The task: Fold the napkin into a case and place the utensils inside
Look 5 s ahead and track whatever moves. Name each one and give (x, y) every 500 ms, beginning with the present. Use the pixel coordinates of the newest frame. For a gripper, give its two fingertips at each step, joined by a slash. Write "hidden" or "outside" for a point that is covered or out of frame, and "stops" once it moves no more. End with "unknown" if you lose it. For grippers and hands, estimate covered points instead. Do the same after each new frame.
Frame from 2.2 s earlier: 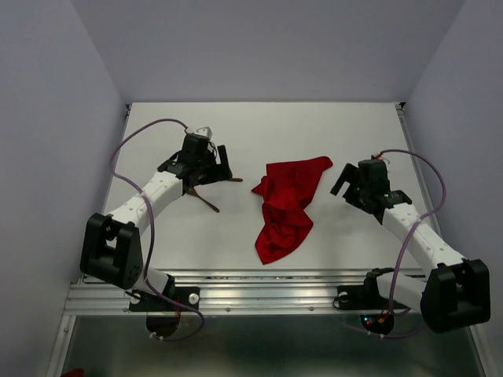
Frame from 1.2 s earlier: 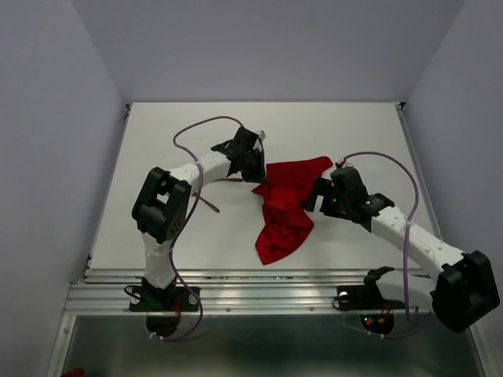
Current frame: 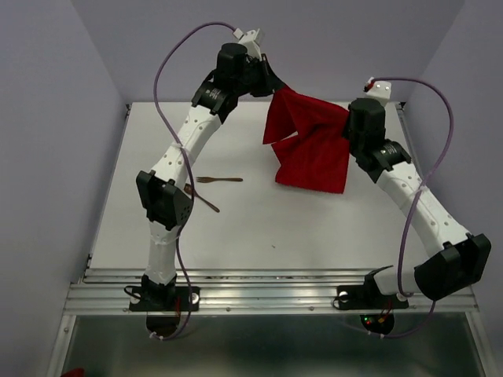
red cloth napkin: (310, 141) (301, 160) (292, 180) (287, 178) (286, 177) (287, 177) (287, 176) (287, 176) (286, 174) stops
robot's left gripper: (282, 84)/(282, 84) (272, 142)/(272, 142) (245, 175)/(260, 174) (244, 182)/(257, 182) (254, 184)/(266, 183) (258, 190)/(266, 190) (262, 189)/(262, 189) (264, 181)/(264, 181) (248, 183)/(248, 183) (238, 176)/(238, 176) (237, 179)/(237, 179)
robot's right gripper: (356, 120)/(356, 120) (348, 168)/(348, 168) (333, 197)/(348, 203) (332, 197)/(344, 201) (344, 196)/(356, 202) (342, 194)/(354, 200) (341, 194)/(354, 200) (342, 197)/(355, 203) (351, 199)/(365, 208) (342, 210)/(358, 221) (340, 206)/(353, 218)

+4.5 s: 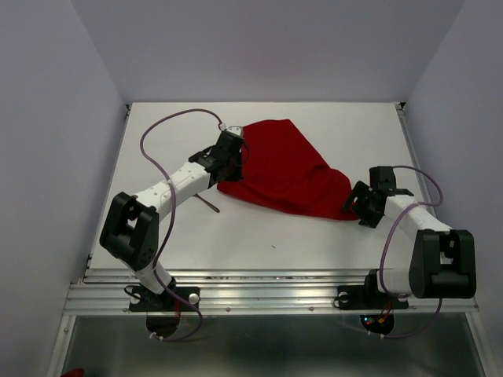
red cloth napkin: (284, 172) (282, 174) (281, 173) (277, 172) (278, 173) (281, 171) (287, 166) (289, 160) stops
robot's left gripper: (238, 176)/(238, 176) (237, 179)/(237, 179) (234, 177)/(234, 177) (228, 173)/(228, 173) (233, 175)/(233, 175) (245, 163)/(245, 163) (255, 141)/(255, 141) (259, 122)/(259, 122) (260, 121)/(260, 121) (261, 122)/(261, 122) (263, 126)/(263, 126)
robot's right gripper: (342, 210)/(358, 221) (340, 206)/(353, 218) (340, 205)/(354, 218) (345, 212)/(360, 226) (336, 209)/(348, 223) (333, 207)/(343, 222) (334, 220)/(343, 235) (329, 218)/(336, 233) (325, 212)/(330, 227) (321, 220)/(324, 236) (308, 211)/(312, 228)

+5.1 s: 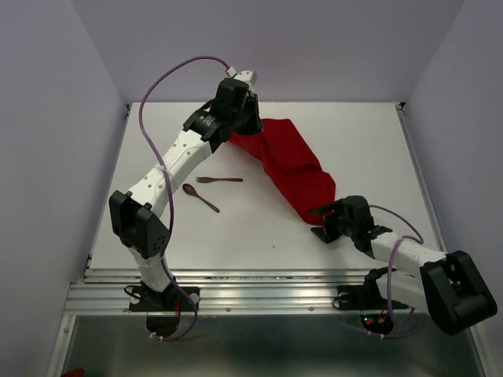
red cloth napkin: (288, 161) (288, 161) (288, 161) (287, 160) (284, 158) (282, 157) (278, 158) (275, 159) (301, 154) (328, 157) (330, 175)
robot's left gripper: (263, 126)/(263, 126) (265, 118)/(265, 118) (266, 120)/(266, 120) (267, 120)/(267, 120) (265, 118)/(265, 118) (260, 116)/(260, 116) (259, 120)/(259, 120) (258, 122)/(258, 122) (252, 100)/(252, 100) (228, 94)/(228, 94) (211, 117)/(211, 117)
robot's right gripper: (307, 211)/(310, 227) (300, 208)/(303, 226) (304, 199)/(305, 218) (298, 200)/(298, 220) (302, 199)/(300, 216) (315, 203)/(313, 215) (317, 210)/(317, 218) (327, 201)/(327, 201) (370, 112)/(370, 112) (443, 99)/(443, 99) (465, 126)/(465, 126)

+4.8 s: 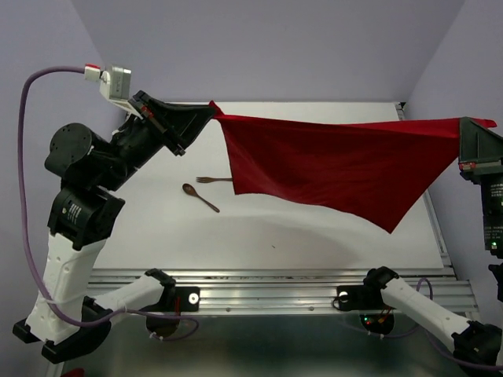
red cloth napkin: (340, 160) (316, 198) (307, 197) (300, 181) (298, 185) (297, 194) (297, 197) stops
robot's left gripper: (213, 106)/(213, 106) (232, 121)/(232, 121) (245, 133)/(245, 133) (243, 119)/(243, 119) (238, 140)/(238, 140) (242, 172)/(242, 172) (244, 186)/(244, 186) (242, 197)/(242, 197) (243, 198)/(243, 198) (245, 200)/(245, 200) (233, 204)/(252, 200)
robot's right gripper: (469, 112)/(469, 112) (431, 140)/(431, 140) (388, 137)/(388, 137) (363, 125)/(363, 125) (354, 153)/(354, 153) (353, 181)/(353, 181) (355, 194)/(355, 194) (355, 202)/(355, 202) (362, 199)/(362, 199) (361, 204)/(361, 204) (359, 197)/(373, 207)

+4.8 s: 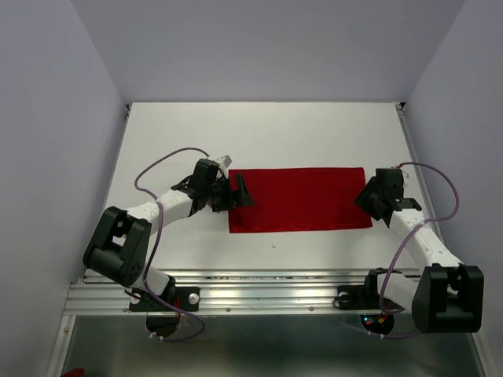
robot's left gripper: (235, 207)/(253, 203) (238, 190)/(253, 187) (226, 209)/(236, 206) (228, 221)/(233, 220) (229, 223)/(235, 221) (231, 221)/(236, 220) (231, 215)/(237, 214) (229, 217)/(237, 215) (230, 220)/(237, 218) (232, 220)/(238, 219) (237, 219)/(237, 219)
robot's right gripper: (357, 201)/(367, 209) (362, 192)/(373, 200) (360, 195)/(371, 203) (359, 197)/(371, 206) (358, 198)/(371, 207) (359, 198)/(371, 207) (359, 198)/(372, 207) (359, 198)/(372, 207) (359, 198)/(372, 208) (359, 198)/(372, 208) (359, 201)/(378, 217)

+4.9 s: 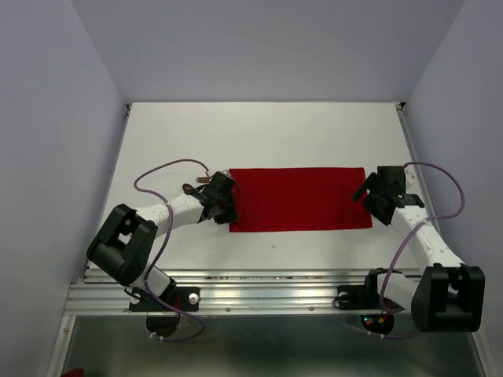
robot's right gripper: (358, 199)/(377, 214) (374, 207)/(388, 222) (369, 215)/(378, 225) (368, 216)/(374, 222) (367, 217)/(371, 222) (368, 220)/(369, 221) (369, 217)/(369, 217) (365, 216)/(370, 222) (368, 220)/(368, 220) (369, 216)/(371, 218) (365, 218)/(369, 222)

